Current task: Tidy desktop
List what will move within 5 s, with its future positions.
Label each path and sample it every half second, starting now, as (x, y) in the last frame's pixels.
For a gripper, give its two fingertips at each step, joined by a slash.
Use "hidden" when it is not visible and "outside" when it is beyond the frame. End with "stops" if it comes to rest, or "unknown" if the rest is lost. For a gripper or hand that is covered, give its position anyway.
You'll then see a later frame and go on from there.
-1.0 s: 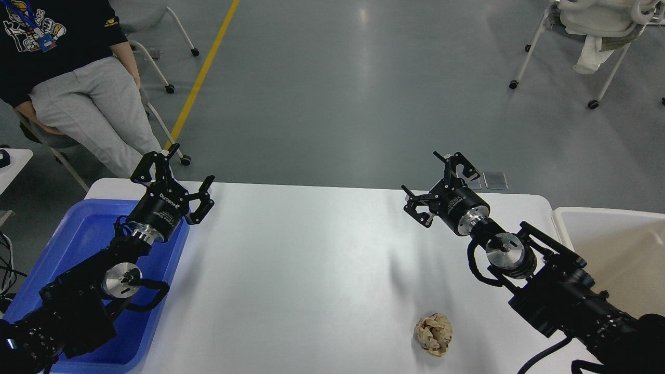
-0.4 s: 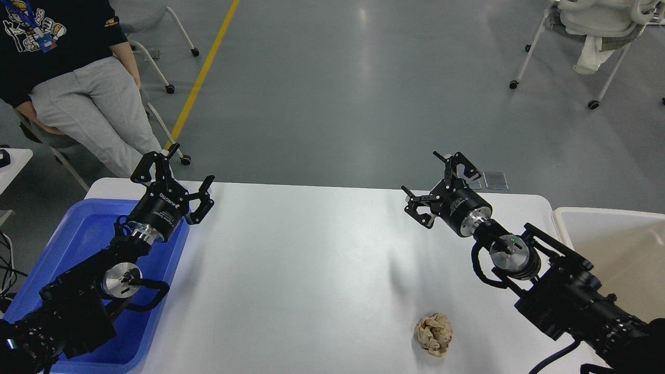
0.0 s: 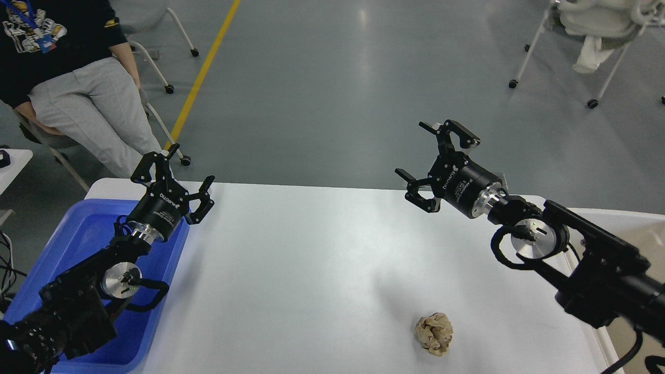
crumpled brown paper ball: (433, 335) (433, 335) (433, 335) (433, 335) (433, 335) (433, 335) (433, 335) (432, 334) (423, 330) (427, 316) (454, 265)
robot's right gripper: (424, 122)/(402, 162) (415, 119)/(414, 164) (433, 164)/(456, 197) (430, 231)/(464, 253) (421, 276)/(458, 292) (419, 302)/(456, 315) (418, 307)/(454, 320) (415, 312)/(444, 323) (422, 320)/(425, 321) (425, 305)/(425, 305) (446, 263)/(446, 263)

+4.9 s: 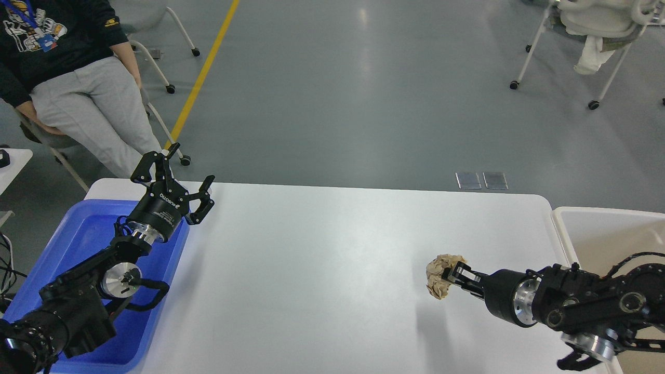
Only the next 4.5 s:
crumpled brown paper ball: (446, 275) (502, 208) (598, 176) (652, 202) (651, 251) (640, 294) hidden hidden hidden hidden
robot's right gripper: (442, 269)/(442, 269) (493, 207)/(493, 207) (600, 159)/(600, 159) outside outside outside/(662, 303) outside/(657, 320) outside/(651, 274) (596, 145)/(561, 175) (479, 101)/(444, 132)

